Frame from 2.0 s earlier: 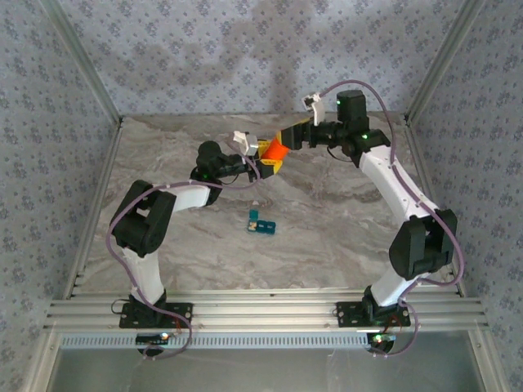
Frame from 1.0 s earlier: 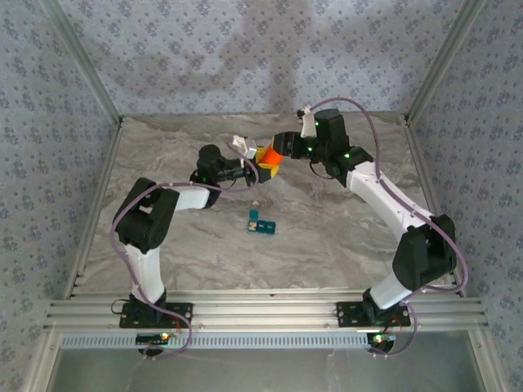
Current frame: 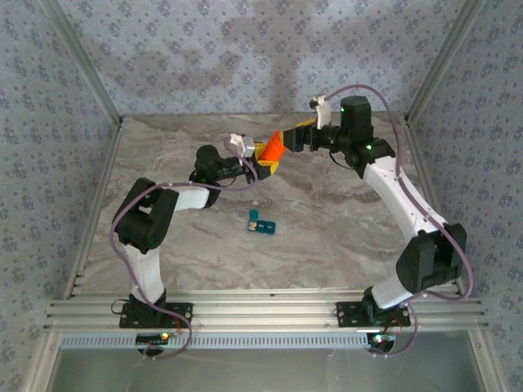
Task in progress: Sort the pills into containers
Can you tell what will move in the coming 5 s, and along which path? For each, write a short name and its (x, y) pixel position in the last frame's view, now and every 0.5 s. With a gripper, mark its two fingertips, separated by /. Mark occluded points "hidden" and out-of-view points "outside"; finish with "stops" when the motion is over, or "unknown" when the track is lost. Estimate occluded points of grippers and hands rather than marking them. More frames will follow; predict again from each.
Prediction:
robot's right gripper: (280, 134)/(297, 128) (274, 139)/(285, 134) (272, 139)/(282, 138) (270, 139)/(289, 142) (286, 134)/(304, 129) (274, 138)/(287, 132) (272, 139)/(280, 136) (266, 138)/(280, 139) (276, 137)/(295, 133) (273, 133)/(288, 129) (270, 138)/(279, 135)

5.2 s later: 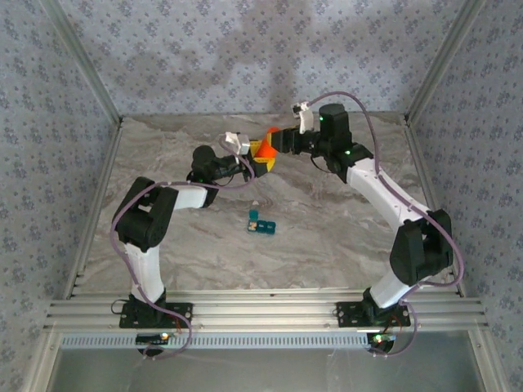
robot's right gripper: (268, 137)/(278, 134) (260, 136)/(279, 138) (279, 138)/(296, 134) (273, 132)/(287, 128) (271, 133)/(279, 131) (268, 132)/(278, 134) (272, 133)/(290, 134) (275, 136)/(290, 133) (273, 134)/(280, 132) (270, 136)/(280, 138) (267, 139)/(286, 142)

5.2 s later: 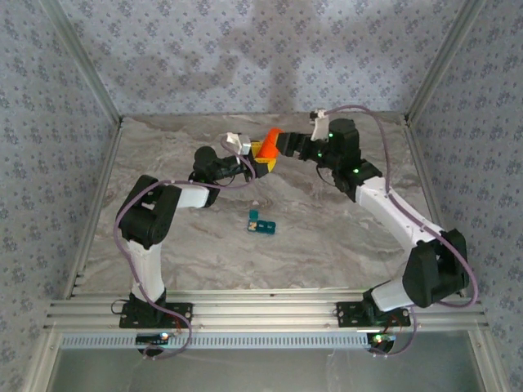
robot's right gripper: (277, 137)/(295, 137) (272, 133)/(286, 130) (272, 136)/(280, 134) (267, 133)/(277, 136) (265, 138)/(283, 142) (282, 127)/(296, 125) (272, 134)/(281, 131) (268, 131)/(276, 131) (261, 132)/(270, 136) (276, 130)/(293, 127) (257, 138)/(272, 130)

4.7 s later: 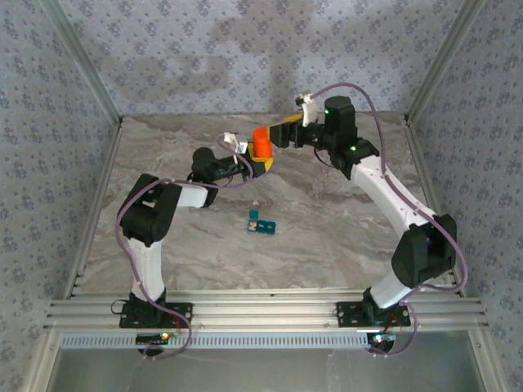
orange pill bottle: (261, 144) (262, 144) (262, 142) (261, 144) (258, 141) (262, 143) (264, 143) (265, 143) (272, 149) (287, 163) (302, 178)
robot's left gripper: (267, 149)/(271, 158) (268, 149)/(272, 159) (268, 148)/(272, 157) (267, 150)/(271, 159) (266, 148)/(271, 156) (271, 150)/(275, 159) (272, 150)/(275, 159) (272, 150)/(275, 159) (272, 151)/(275, 160) (258, 150)/(268, 171) (234, 151)/(253, 169)
robot's right gripper: (267, 129)/(284, 122) (257, 141)/(270, 134) (258, 139)/(267, 134) (257, 140)/(268, 138) (255, 139)/(272, 140) (268, 131)/(286, 125) (256, 143)/(271, 135) (258, 139)/(266, 135) (263, 139)/(272, 135) (288, 144)/(299, 144) (297, 169)/(308, 167)

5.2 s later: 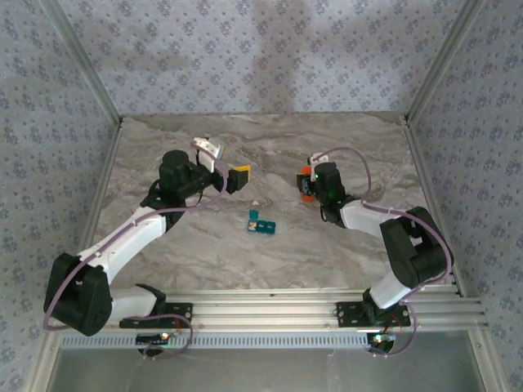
robot's left gripper: (228, 151)/(249, 167) (208, 153)/(236, 161) (208, 155)/(236, 160) (231, 162)/(234, 163) (241, 174)/(241, 174) (247, 180)/(248, 180) (252, 185)/(252, 185) (253, 198)/(253, 198) (257, 207)/(257, 207) (254, 216)/(254, 216) (255, 224)/(255, 224)
robot's right gripper: (302, 175)/(313, 173) (303, 177)/(320, 176) (302, 164)/(323, 163) (275, 193)/(293, 188) (267, 218)/(284, 212) (267, 224)/(284, 218) stops

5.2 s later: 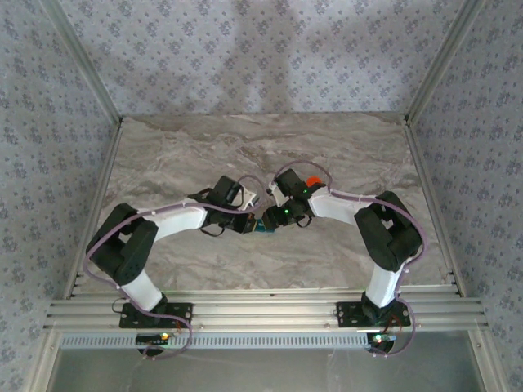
robot's left gripper: (254, 226)/(254, 226) (253, 227)/(253, 227) (253, 226)/(253, 227) (253, 227)/(254, 227) (253, 227)/(253, 227) (257, 226)/(257, 226) (240, 196)/(252, 201) (165, 162)/(199, 166) (153, 202)/(182, 204) (153, 193)/(181, 193) (149, 185)/(177, 183)
robot's right gripper: (268, 223)/(281, 219) (268, 223)/(281, 219) (268, 223)/(281, 219) (268, 223)/(281, 219) (268, 222)/(280, 219) (268, 222)/(280, 219) (264, 207)/(283, 204) (319, 144)/(348, 149) (365, 183)/(394, 194) (357, 187)/(386, 193) (351, 185)/(379, 187)

